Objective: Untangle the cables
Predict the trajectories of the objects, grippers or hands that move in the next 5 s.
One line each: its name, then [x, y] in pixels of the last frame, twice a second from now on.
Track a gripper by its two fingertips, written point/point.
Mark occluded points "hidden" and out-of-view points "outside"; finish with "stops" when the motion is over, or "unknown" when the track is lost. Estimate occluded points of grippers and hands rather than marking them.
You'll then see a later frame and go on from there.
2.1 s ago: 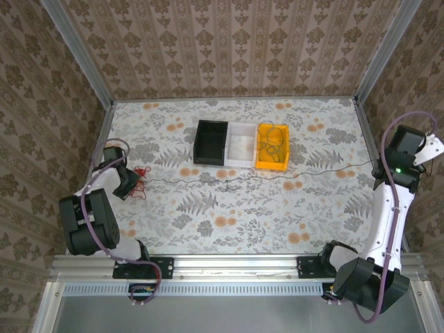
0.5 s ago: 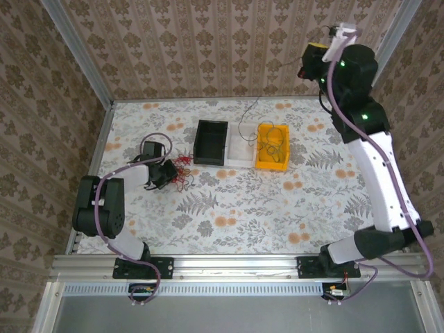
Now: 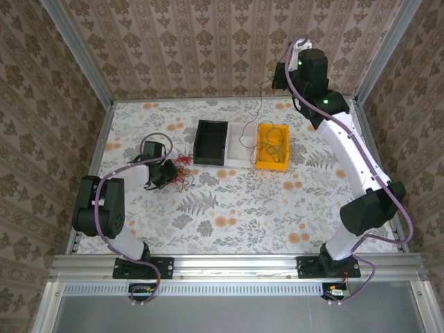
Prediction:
black cable: [255, 123] [247, 144] [243, 147] [243, 147] [243, 146] [243, 145] [242, 145] [241, 147] [240, 148] [243, 148] [247, 146]
robot's right gripper: [280, 65]/[280, 65] [262, 94]/[262, 94] [253, 128]/[253, 128] [245, 130]/[255, 129] [249, 116]/[260, 116] [252, 113]/[262, 115] [243, 126]/[253, 125] [242, 134]/[252, 132] [238, 132]/[247, 130] [243, 140]/[252, 138] [262, 128]/[272, 127]

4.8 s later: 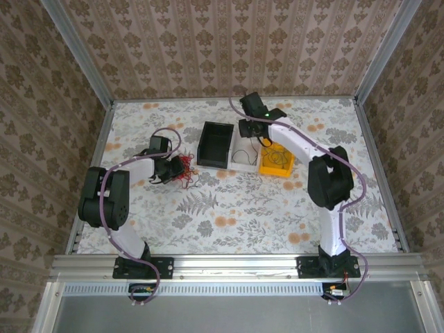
robot's left gripper: [181, 173]/[181, 172] [181, 173]/[181, 172] [181, 173]/[181, 172] [181, 173]/[181, 172] [181, 173]/[182, 173] [181, 173]/[182, 173] [180, 173]/[180, 173] [176, 179]/[176, 179] stops
robot's right gripper: [246, 129]/[255, 127] [268, 134]/[278, 134] [273, 142]/[273, 142] [287, 142]/[287, 142] [285, 142]/[285, 142] [280, 149]/[281, 148] [278, 131]/[288, 131] [244, 136]/[253, 134] [245, 142]/[253, 140] [248, 142]/[254, 140] [252, 142]/[252, 142]

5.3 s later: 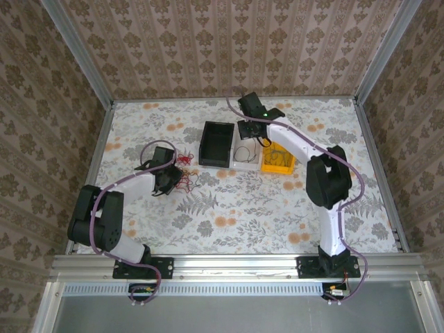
black cable: [189, 179] [190, 179] [190, 179] [190, 179] [190, 179] [191, 178] [194, 178] [195, 178] [196, 178] [215, 158] [237, 136]
robot's left gripper: [175, 179]/[175, 179] [176, 179]/[176, 178] [177, 178]/[177, 178] [177, 178]/[177, 178] [177, 178]/[177, 178] [178, 176]/[178, 176] [181, 176]/[182, 175] [184, 178]/[184, 177] stops
robot's right gripper: [248, 129]/[249, 129] [250, 156]/[250, 156] [255, 156]/[256, 156] [257, 164]/[257, 163] [244, 145]/[244, 145] [245, 147]/[251, 146] [238, 137]/[249, 134] [204, 185]/[212, 179] [200, 181]/[208, 174] [208, 177]/[208, 176] [236, 127]/[236, 127]

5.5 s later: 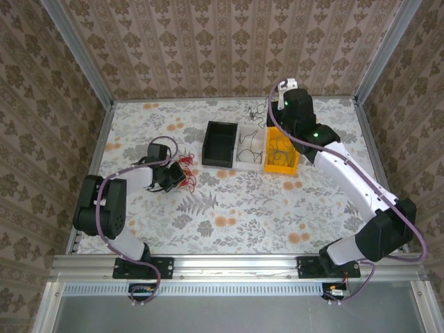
black cable: [258, 114] [255, 131] [251, 151] stops
red cable: [188, 180] [189, 180] [189, 180] [193, 181] [191, 181] [191, 181] [193, 181] [204, 169] [233, 133] [244, 124] [219, 135]
robot's left gripper: [183, 179]/[183, 179] [183, 179]/[183, 179] [185, 178]/[186, 178] [178, 177]/[190, 170] [165, 173]/[176, 166] [177, 176]/[185, 171] [181, 176]/[186, 173] [184, 172]/[184, 172] stops
robot's right gripper: [275, 103]/[275, 103] [259, 124]/[259, 124] [252, 129]/[262, 128] [212, 166]/[220, 161] [200, 176]/[206, 172] [200, 184]/[206, 181] [202, 184]/[202, 184] [214, 177]/[214, 177] [249, 138]/[249, 138] [257, 135]/[257, 135] [225, 138]/[232, 136]

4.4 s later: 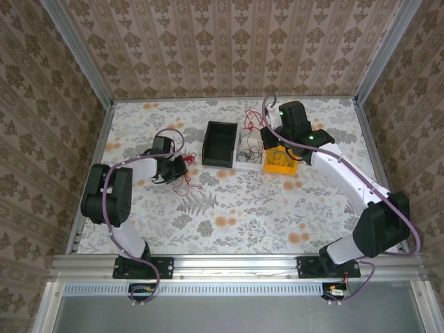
red cable: [253, 121] [220, 133] [217, 143] [218, 144] stops
red cable: [185, 185] [185, 186] [185, 187] [186, 185] [191, 183] [203, 174] [209, 160] [216, 146] [218, 142] [219, 144] [219, 146]
robot's left gripper: [184, 172]/[184, 172] [184, 172]/[185, 172] [185, 173]/[185, 173] [188, 170]/[188, 170] [188, 169]/[188, 169] [188, 168]/[188, 168] [181, 169]/[189, 161] [172, 166]/[181, 158] stops
robot's right gripper: [263, 132]/[263, 132] [230, 140]/[232, 139] [209, 158]/[217, 154] [190, 185]/[196, 179] [196, 185]/[196, 185] [220, 169]/[220, 169] [223, 159]/[223, 159] [221, 134]/[221, 134] [224, 139]/[224, 139] [217, 144]/[222, 143] [225, 132]/[235, 129]

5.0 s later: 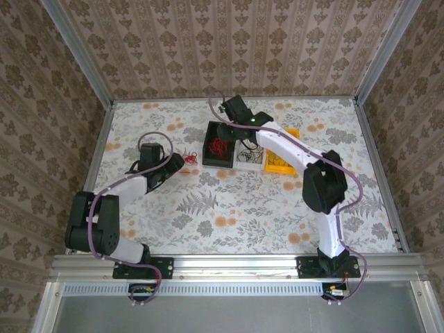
red cable: [189, 160] [189, 160] [196, 168] [204, 177] [206, 178] [208, 180] [210, 182] [210, 182] [212, 181] [221, 179] [235, 176]
robot's left gripper: [170, 168]/[180, 161] [175, 168]/[184, 162] [185, 171]/[185, 171] [199, 184]/[199, 184] [207, 193]/[207, 193] [207, 191]/[207, 191] [196, 189]/[197, 188] [201, 187]/[202, 187] [203, 189]/[204, 189] [199, 184]/[199, 184] [191, 183]/[191, 183]
robot's right gripper: [224, 132]/[233, 129] [237, 147]/[246, 145] [235, 147]/[244, 144] [228, 163]/[236, 161] [219, 177]/[227, 173] [224, 181]/[224, 181] [259, 161]/[259, 161] [225, 168]/[232, 166] [217, 176]/[219, 175] [241, 170]/[241, 170] [289, 152]/[289, 152]

